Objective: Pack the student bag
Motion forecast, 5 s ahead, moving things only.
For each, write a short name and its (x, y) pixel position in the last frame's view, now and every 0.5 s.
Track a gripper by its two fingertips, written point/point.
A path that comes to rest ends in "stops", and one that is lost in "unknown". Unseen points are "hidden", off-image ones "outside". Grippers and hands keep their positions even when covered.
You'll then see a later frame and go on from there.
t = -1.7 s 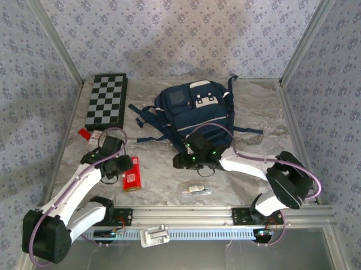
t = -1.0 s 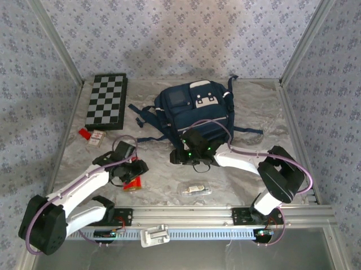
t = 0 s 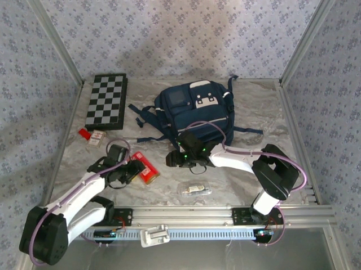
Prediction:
red flat packet: (145, 168) (145, 167) (144, 167) (144, 167) (144, 163) (162, 148) (204, 125) (231, 134) (233, 137) (232, 139) (218, 135)
navy blue backpack: (195, 117) (195, 117) (195, 117) (195, 117) (195, 117) (195, 117) (195, 117) (195, 117) (195, 117) (194, 118) (193, 126)
robot's left gripper: (136, 175)/(143, 169) (133, 172)/(138, 168) (135, 173)/(137, 172) (135, 173)/(136, 172) (135, 173)/(136, 171) (130, 146)/(134, 143) (166, 129)/(175, 133) (187, 127)/(196, 138) (194, 126)/(199, 133) (195, 117)/(195, 117) (193, 112)/(193, 112)
robot's right gripper: (168, 162)/(178, 163) (160, 165)/(170, 165) (157, 168)/(167, 168) (150, 171)/(158, 171) (151, 169)/(152, 170) (162, 149)/(163, 149) (212, 133)/(212, 134) (237, 143)/(238, 143) (238, 145)/(238, 145) (240, 148)/(241, 148) (223, 140)/(223, 141)

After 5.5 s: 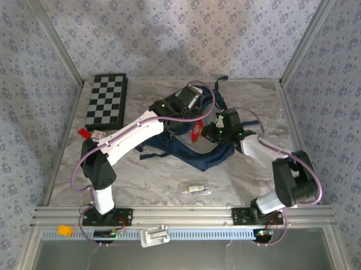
robot's left gripper: (191, 110)/(191, 110) (191, 110)/(191, 110) (189, 116)/(195, 118) (157, 123)/(166, 120) (162, 130)/(168, 125) (166, 132)/(171, 128) (167, 134)/(171, 131) (166, 137)/(171, 132) (171, 135)/(172, 134) (174, 134)/(174, 134) (174, 133)/(174, 133)
robot's right gripper: (201, 133)/(201, 133) (202, 128)/(208, 131) (215, 134)/(223, 137) (201, 147)/(210, 149) (196, 151)/(205, 153) (195, 152)/(205, 154) (196, 152)/(205, 154) (196, 152)/(205, 155) (198, 150)/(207, 153) (203, 139)/(212, 142) (196, 144)/(206, 145)

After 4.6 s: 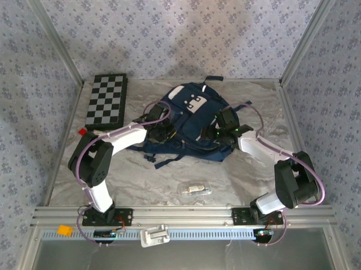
robot's left gripper: (174, 133)/(174, 133) (174, 133)/(174, 133) (174, 133)/(174, 133) (174, 133)/(174, 133) (174, 133)/(174, 133) (173, 133)/(173, 133) (172, 132)/(172, 132) (171, 131)/(171, 131) (170, 127)/(170, 127) (166, 115)/(168, 113) (171, 136)/(176, 131)
robot's right gripper: (204, 134)/(213, 137) (192, 146)/(203, 146) (180, 143)/(187, 144) (180, 145)/(187, 146) (182, 146)/(186, 147) (184, 146)/(184, 146) (193, 151)/(193, 151) (190, 151)/(192, 151) (196, 148)/(196, 148) (189, 145)/(189, 145) (188, 145)/(188, 145)

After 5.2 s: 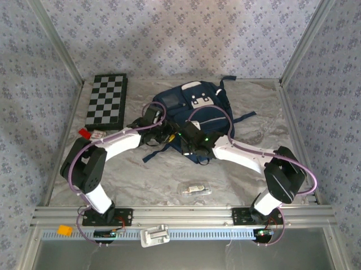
navy blue backpack: (193, 120) (194, 121) (196, 122) (197, 122) (196, 121) (193, 120) (192, 120) (191, 120) (190, 119) (186, 119) (183, 119)
robot's left gripper: (175, 135)/(179, 130) (177, 130)/(177, 130) (165, 121)/(166, 121) (183, 139)/(186, 133) (186, 134)/(186, 134) (170, 124)/(170, 123) (156, 115)/(159, 110) (169, 138)/(172, 132) (174, 137)/(175, 136) (157, 130)/(157, 130) (151, 123)/(152, 122)
robot's right gripper: (188, 145)/(188, 145) (189, 146)/(189, 146) (203, 148)/(203, 148) (200, 147)/(200, 147) (198, 147)/(199, 147) (207, 144)/(208, 144) (183, 142)/(184, 142) (183, 142)/(183, 142) (183, 146)/(183, 146) (194, 148)/(194, 148) (188, 144)/(188, 144)

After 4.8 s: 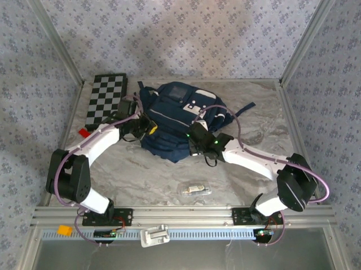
navy blue backpack: (183, 119) (183, 120) (183, 120) (183, 120) (181, 120) (181, 120) (180, 121) (179, 121) (178, 122) (175, 124) (173, 124)
robot's left gripper: (155, 127)/(155, 127) (148, 127)/(152, 120) (164, 143)/(168, 138) (168, 143)/(169, 142) (160, 138)/(160, 138) (155, 139)/(156, 137) (146, 142)/(158, 135) (147, 144)/(166, 137) (146, 142)/(165, 137) (147, 140)/(166, 136) (150, 146)/(170, 141)
robot's right gripper: (197, 144)/(197, 144) (183, 147)/(183, 147) (183, 148)/(183, 148) (183, 149)/(183, 148) (193, 142)/(193, 142) (199, 139)/(201, 139) (189, 127)/(196, 128) (185, 125)/(191, 126) (186, 127)/(186, 127) (180, 128)/(180, 128) (180, 127)/(180, 127)

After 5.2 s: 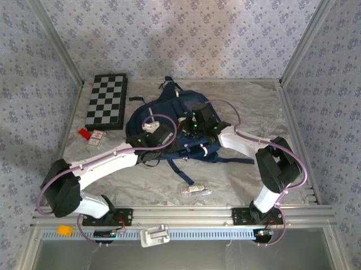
robot's left gripper: (153, 148)/(173, 141) (154, 149)/(172, 141) (155, 148)/(167, 143) (159, 145)/(166, 142) (164, 142)/(165, 142) (162, 139)/(163, 139) (184, 141)/(184, 141) (184, 142)/(184, 142) (182, 144)/(182, 144) (182, 147)/(182, 147) (176, 143)/(176, 143)
robot's right gripper: (180, 127)/(180, 127) (180, 126)/(180, 126) (181, 125)/(181, 125) (181, 125)/(182, 125) (184, 123)/(184, 123) (186, 121)/(186, 121) (187, 108)/(191, 111) (188, 127)/(193, 131) (185, 128)/(186, 130) (192, 131)/(192, 131) (197, 124)/(198, 124)

